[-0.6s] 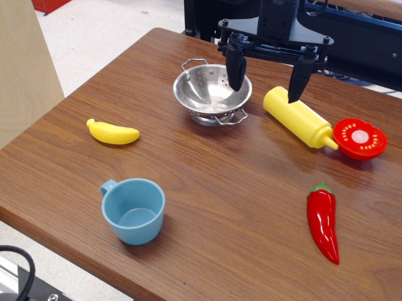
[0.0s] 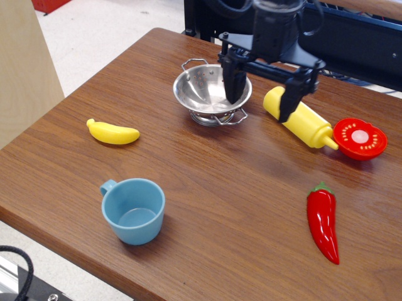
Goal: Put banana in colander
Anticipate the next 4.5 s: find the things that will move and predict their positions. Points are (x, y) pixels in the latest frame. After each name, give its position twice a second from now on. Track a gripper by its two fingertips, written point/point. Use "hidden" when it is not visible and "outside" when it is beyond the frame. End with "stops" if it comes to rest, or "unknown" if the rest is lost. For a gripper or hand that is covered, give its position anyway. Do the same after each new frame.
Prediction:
yellow toy banana: (114, 133) (114, 133) (114, 133) (114, 133) (115, 133) (139, 112) (180, 76) (207, 71) (218, 87) (217, 99)
black robot gripper: (232, 103)/(283, 122) (191, 103)/(212, 126) (150, 103)/(141, 131) (132, 113)/(114, 139) (128, 128)/(116, 149) (150, 112)/(147, 129) (190, 74)/(195, 88) (213, 60)/(225, 74) (220, 57)/(237, 75) (220, 50)/(241, 71)

